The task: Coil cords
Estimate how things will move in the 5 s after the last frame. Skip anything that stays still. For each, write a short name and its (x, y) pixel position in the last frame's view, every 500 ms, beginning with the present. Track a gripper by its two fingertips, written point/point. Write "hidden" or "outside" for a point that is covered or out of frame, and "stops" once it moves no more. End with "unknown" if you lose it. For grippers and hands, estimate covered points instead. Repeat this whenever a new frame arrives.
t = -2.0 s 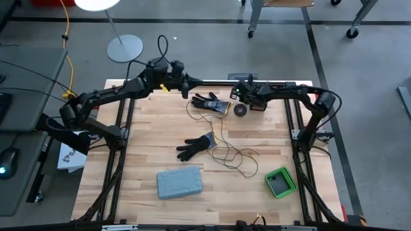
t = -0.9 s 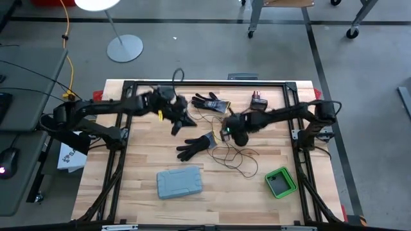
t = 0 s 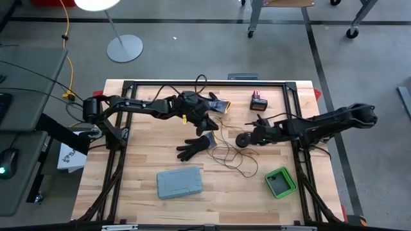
black spool: (242, 141) (242, 141) (241, 141) (234, 132) (230, 116) (229, 106) (228, 107) (217, 87) (211, 75) (202, 62) (201, 60)
thin tan cord: (226, 144) (226, 144) (226, 144) (225, 143) (224, 142) (224, 142) (224, 142) (223, 140) (222, 138) stops
robot's left gripper: (217, 127)/(218, 129) (215, 124)/(217, 128) (216, 125)/(218, 129) (224, 110)/(223, 112) (219, 102)/(217, 109) (223, 107)/(220, 115) (223, 108)/(223, 109) (211, 88)/(211, 88) (204, 76)/(203, 76) (194, 65)/(194, 65) (199, 64)/(199, 64)
robot's right gripper: (247, 140)/(250, 140) (243, 136)/(248, 138) (244, 139)/(245, 139) (232, 131)/(232, 131) (234, 109)/(234, 109) (231, 109)/(231, 109) (230, 108)/(230, 108) (233, 98)/(235, 94) (197, 105)/(203, 96) (203, 97)/(204, 95) (201, 99)/(206, 91)

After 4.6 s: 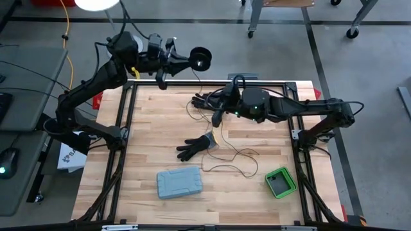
black spool: (200, 59) (202, 61) (203, 62) (202, 68) (197, 78) (192, 89) (203, 105) (210, 99) (212, 83) (208, 69) (205, 54)
robot's left gripper: (195, 63)/(195, 63) (200, 65)/(200, 65) (198, 67)/(198, 67) (197, 66)/(197, 66) (188, 61)/(188, 61) (183, 87)/(183, 87) (196, 108)/(196, 108) (203, 97)/(203, 97) (203, 83)/(203, 83) (199, 69)/(199, 69) (199, 63)/(199, 63)
robot's right gripper: (202, 96)/(203, 95) (201, 100)/(206, 90) (203, 93)/(209, 84) (202, 90)/(205, 85) (208, 89)/(208, 89) (213, 87)/(213, 87) (212, 88)/(212, 88) (209, 91)/(209, 91) (203, 89)/(204, 86) (200, 90)/(203, 85) (203, 85)/(203, 85)

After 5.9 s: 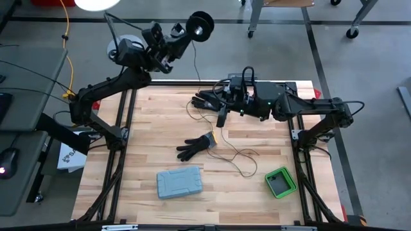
black spool: (200, 27) (200, 35) (201, 43) (201, 50) (202, 49) (202, 49) (200, 36) (201, 38) (204, 62) (208, 87) (213, 101)
thin tan cord: (220, 128) (220, 129) (220, 131) (220, 132) (220, 132) (220, 132) (221, 129) (221, 129) (222, 132) (222, 135) (222, 137)
robot's left gripper: (194, 33)/(194, 33) (192, 44)/(192, 44) (193, 51)/(193, 51) (193, 56)/(193, 56) (194, 55)/(194, 55) (194, 53)/(194, 53) (192, 37)/(192, 37) (195, 38)/(195, 38) (199, 66)/(199, 66) (199, 93)/(199, 93) (204, 96)/(204, 96)
robot's right gripper: (200, 92)/(200, 92) (199, 76)/(202, 71) (194, 77)/(200, 69) (191, 81)/(197, 72) (191, 79)/(192, 78) (191, 81)/(192, 81) (201, 87)/(201, 87) (212, 83)/(212, 83) (219, 82)/(219, 82) (220, 84)/(220, 84) (209, 88)/(209, 88)

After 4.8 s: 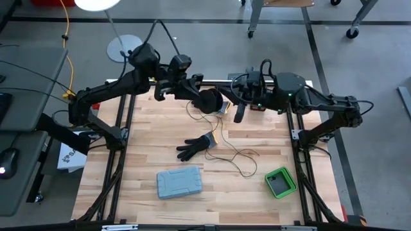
black spool: (211, 101) (218, 100) (217, 86) (212, 67) (205, 62) (199, 60) (199, 58) (199, 55) (203, 66) (202, 97) (206, 106)
robot's left gripper: (202, 99)/(202, 99) (209, 98)/(209, 98) (209, 84)/(209, 84) (204, 65)/(204, 65) (192, 61)/(192, 61) (191, 64)/(191, 64) (191, 61)/(191, 61) (190, 56)/(190, 56) (197, 62)/(197, 62) (194, 98)/(194, 98) (200, 108)/(200, 108)
robot's right gripper: (215, 86)/(215, 86) (205, 87)/(205, 87) (203, 92)/(203, 92) (202, 96)/(202, 96) (202, 94)/(205, 87) (195, 91)/(199, 82) (195, 92)/(198, 86) (199, 90)/(199, 90) (213, 92)/(213, 92) (221, 82)/(221, 82) (209, 89)/(209, 89)

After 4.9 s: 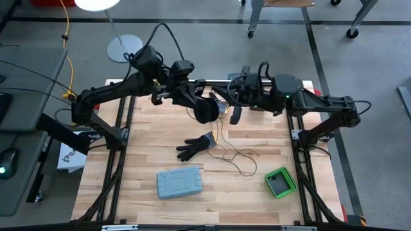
black spool: (206, 110) (207, 92) (207, 75) (199, 59) (196, 54) (196, 54) (196, 55) (195, 50) (194, 45) (197, 69) (195, 93)
thin tan cord: (222, 137) (222, 135) (221, 134) (220, 132) (218, 130) (217, 130) (217, 130) (217, 129) (217, 127) (219, 130) (220, 130)
robot's left gripper: (199, 108)/(199, 108) (202, 98)/(202, 98) (199, 74)/(199, 74) (192, 62)/(192, 62) (187, 58)/(187, 58) (188, 57)/(188, 57) (188, 57)/(188, 57) (188, 57)/(188, 57) (185, 46)/(185, 46) (190, 69)/(190, 69) (188, 91)/(188, 91)
robot's right gripper: (211, 87)/(211, 87) (204, 96)/(204, 96) (200, 99)/(200, 99) (201, 100)/(202, 97) (198, 91)/(204, 82) (196, 92)/(200, 84) (196, 91)/(199, 85) (197, 89)/(197, 88) (204, 99)/(204, 99) (221, 86)/(221, 86) (225, 74)/(225, 74)

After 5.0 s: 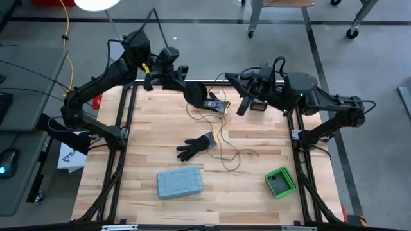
black spool: (195, 93) (208, 100) (212, 94) (204, 73) (193, 59) (192, 58) (192, 55) (192, 48) (190, 69) (200, 93) (201, 105)
robot's left gripper: (188, 91)/(188, 91) (202, 107)/(202, 107) (204, 93)/(204, 93) (195, 73)/(195, 73) (185, 61)/(185, 61) (185, 60)/(185, 60) (185, 60)/(185, 60) (185, 52)/(185, 52) (182, 69)/(182, 69) (194, 93)/(194, 93) (195, 108)/(195, 108)
robot's right gripper: (225, 74)/(225, 74) (205, 82)/(205, 82) (201, 93)/(201, 93) (199, 94)/(199, 94) (201, 90)/(201, 90) (189, 96)/(194, 87) (189, 93)/(193, 87) (194, 94)/(194, 94) (216, 84)/(216, 84) (209, 87)/(209, 87) (211, 93)/(211, 93)

